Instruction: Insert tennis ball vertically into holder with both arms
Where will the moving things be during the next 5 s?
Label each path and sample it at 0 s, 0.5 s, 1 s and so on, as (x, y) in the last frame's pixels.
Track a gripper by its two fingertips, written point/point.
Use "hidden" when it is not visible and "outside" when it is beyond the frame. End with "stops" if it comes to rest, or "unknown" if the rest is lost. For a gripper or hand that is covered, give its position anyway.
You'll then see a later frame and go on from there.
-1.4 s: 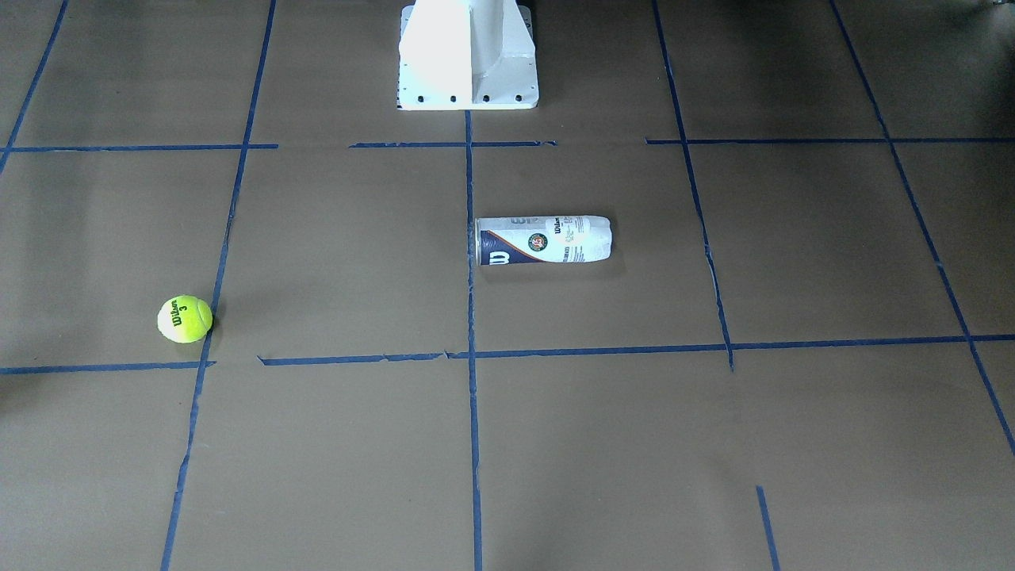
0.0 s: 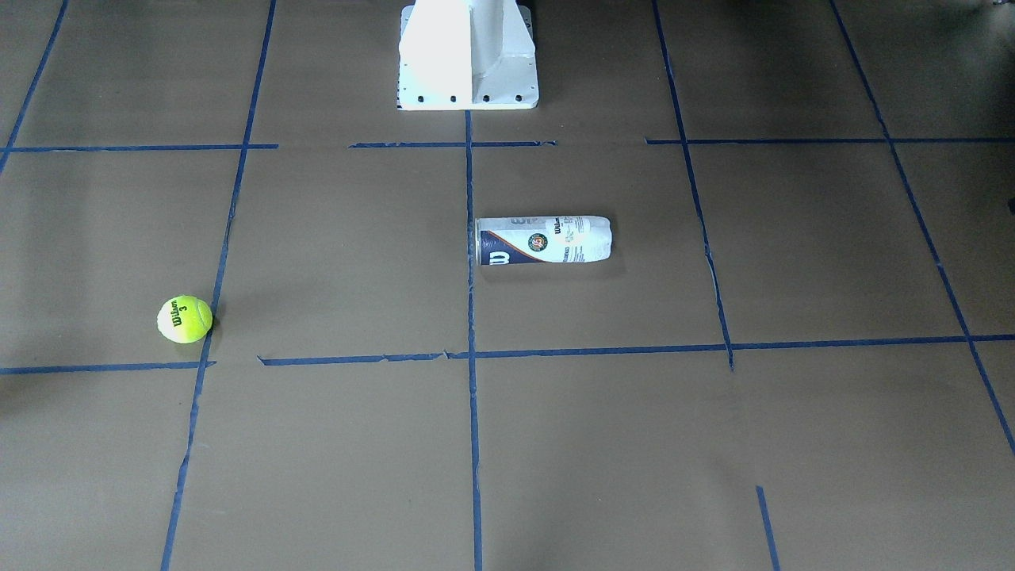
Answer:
robot's left gripper: outside/(1013, 208) outside/(1010, 206) outside/(1008, 204) outside/(952, 212) (922, 260)/(861, 223) (727, 262)/(684, 212) (588, 262)/(558, 211) (533, 254)/(515, 206) (516, 249)/(507, 203) (497, 247)/(491, 204) (496, 247)/(490, 205)

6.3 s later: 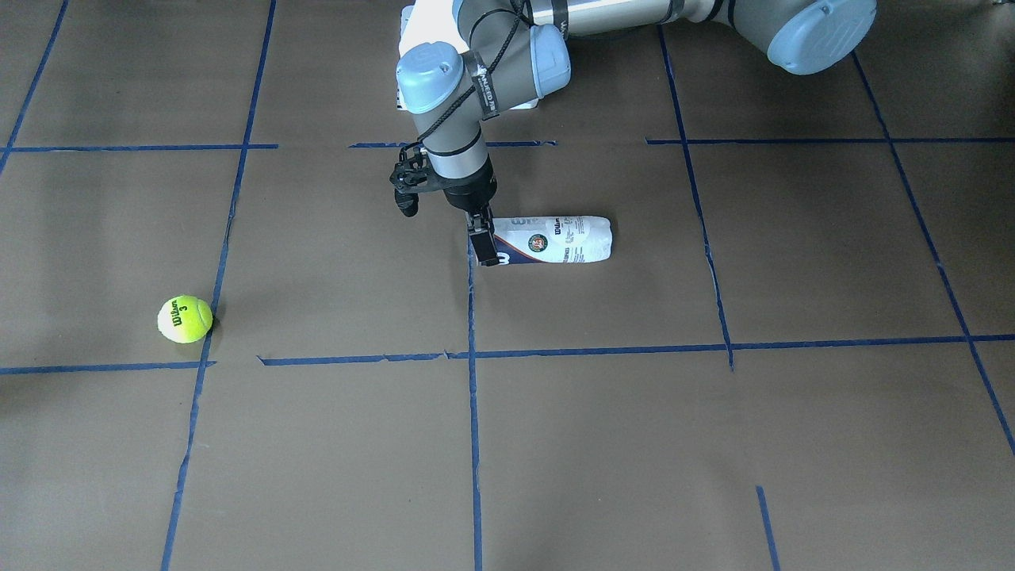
white tennis ball can: (544, 239) (537, 240) (531, 241) (497, 243) (447, 247) (415, 249) (429, 248) (443, 248) (451, 245) (455, 240) (459, 235)
robot's left gripper: (494, 263)/(488, 222) (497, 265)/(492, 228) (490, 266)/(486, 235) (448, 275)/(440, 244) (405, 276)/(381, 242) (408, 261)/(370, 222) (431, 261)/(393, 221) (455, 258)/(417, 220) (468, 254)/(431, 217) (473, 246)/(438, 213) (470, 243)/(435, 210)
robot's right gripper: outside outside outside outside outside (57, 216)/outside (99, 249)/(27, 273) (133, 271)/(56, 293) (153, 288)/(78, 309) (172, 290)/(100, 309) (184, 294)/(115, 312)

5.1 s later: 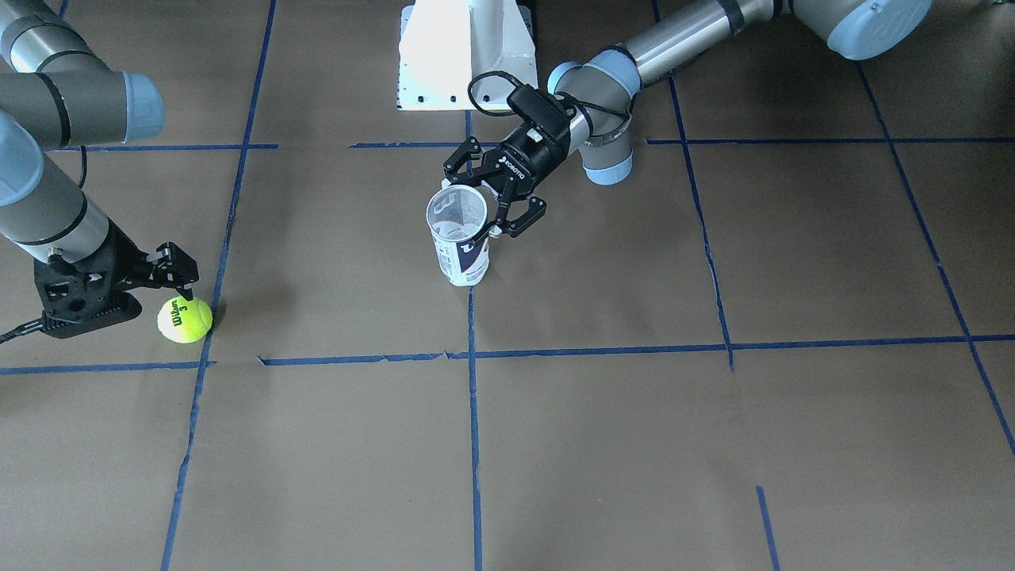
yellow tennis ball: (184, 319) (185, 319) (187, 319) (234, 292) (307, 251) (381, 209) (428, 186) (453, 179) (454, 178) (455, 176) (458, 196)
robot's right gripper: (187, 295)/(118, 314) (204, 302)/(140, 322) (215, 305)/(155, 325) (216, 312)/(173, 327) (291, 287)/(247, 303) (400, 209)/(355, 224) (466, 172)/(420, 186) (477, 172)/(433, 185) (479, 171)/(436, 185) stops

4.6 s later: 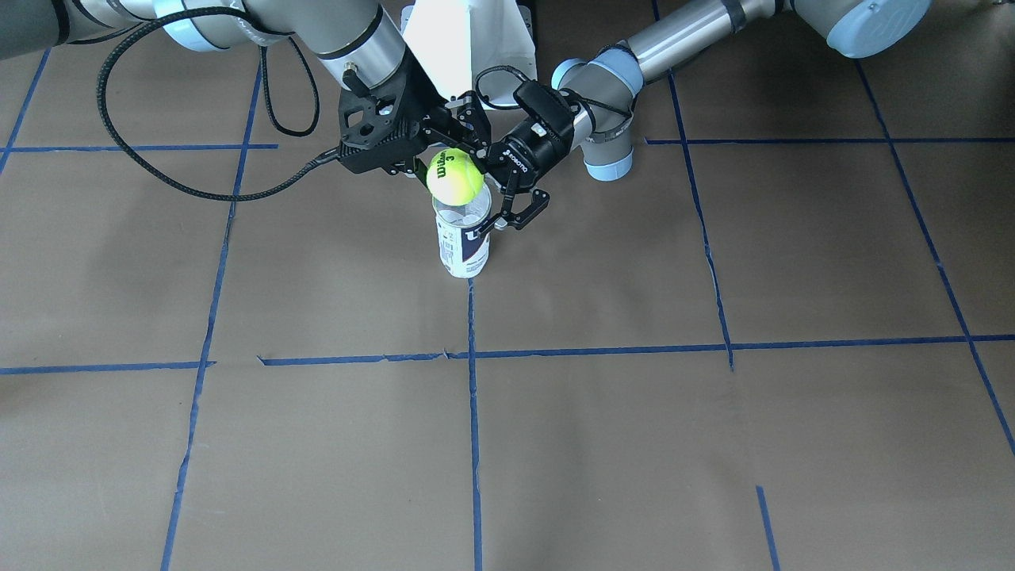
yellow tennis ball: (455, 176) (458, 199) (462, 222) hidden hidden hidden hidden hidden hidden hidden hidden
robot's right gripper: (482, 169)/(435, 184) (485, 167)/(433, 183) (474, 157)/(412, 178) (369, 193)/(306, 211) (320, 225)/(255, 239) (155, 290)/(84, 301) outside outside outside outside outside

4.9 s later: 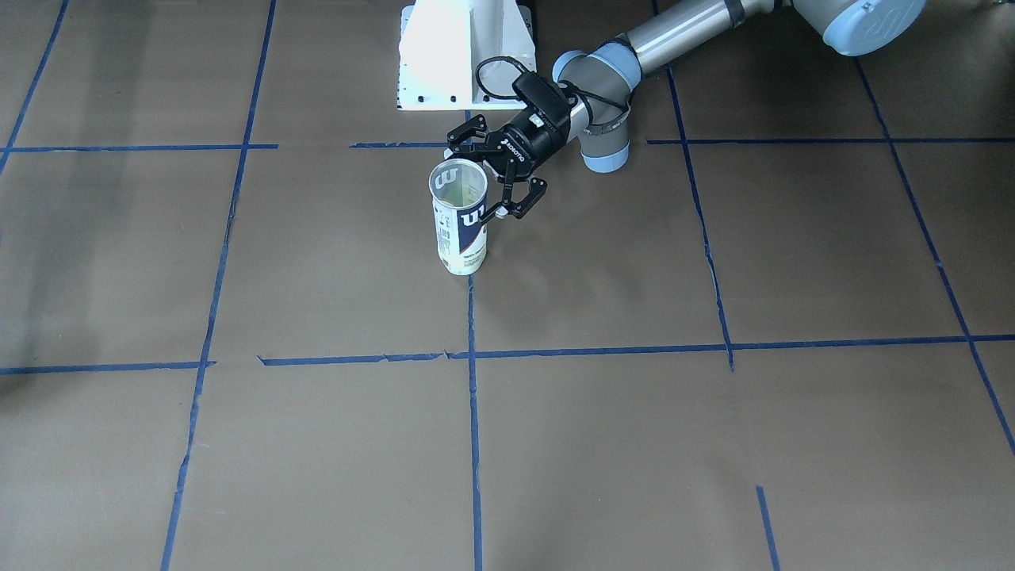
yellow tennis ball: hidden hidden hidden (73, 319) (211, 255) (349, 192) (452, 147) (450, 158) (452, 187) (457, 219) (457, 219)
robot's right gripper: outside outside outside (112, 297)/(63, 312) (320, 193)/(277, 206) (452, 144)/(408, 156) (473, 141)/(430, 154) (470, 157)/(426, 167) (474, 158)/(423, 171) (477, 157)/(414, 172) (429, 173)/(364, 187)

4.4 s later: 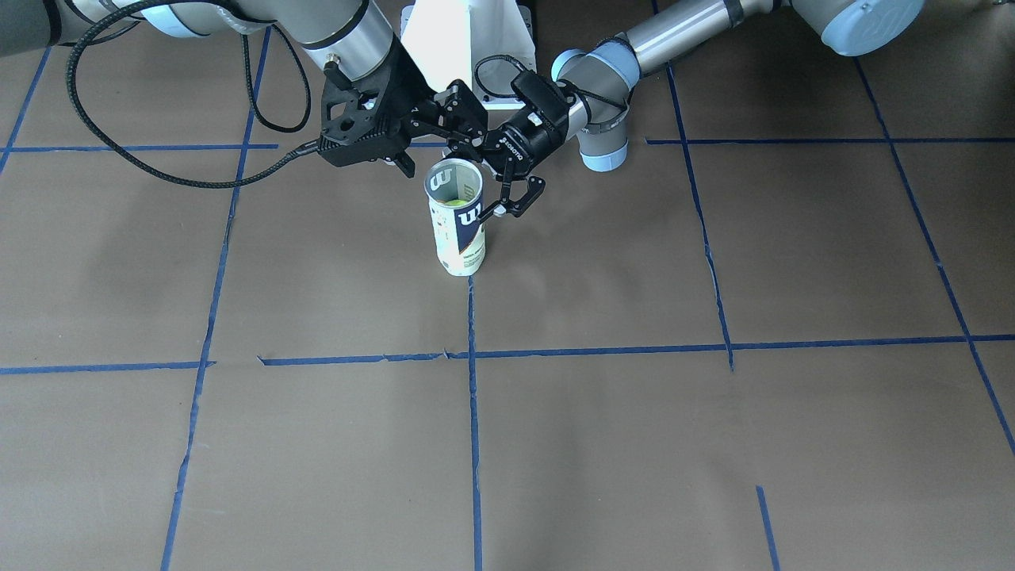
robot's left gripper: (475, 220)/(434, 176) (476, 212)/(435, 166) (517, 183)/(475, 135) (542, 157)/(497, 106) (607, 197)/(554, 150) (681, 284)/(624, 252) (761, 352)/(700, 330) (862, 396)/(795, 379) (929, 394)/(861, 382) outside/(983, 353) outside
robot's right gripper: (478, 157)/(415, 172) (444, 168)/(380, 182) (377, 196)/(310, 209) (261, 251)/(192, 261) (129, 299)/(56, 308) (35, 311)/outside outside outside outside outside outside

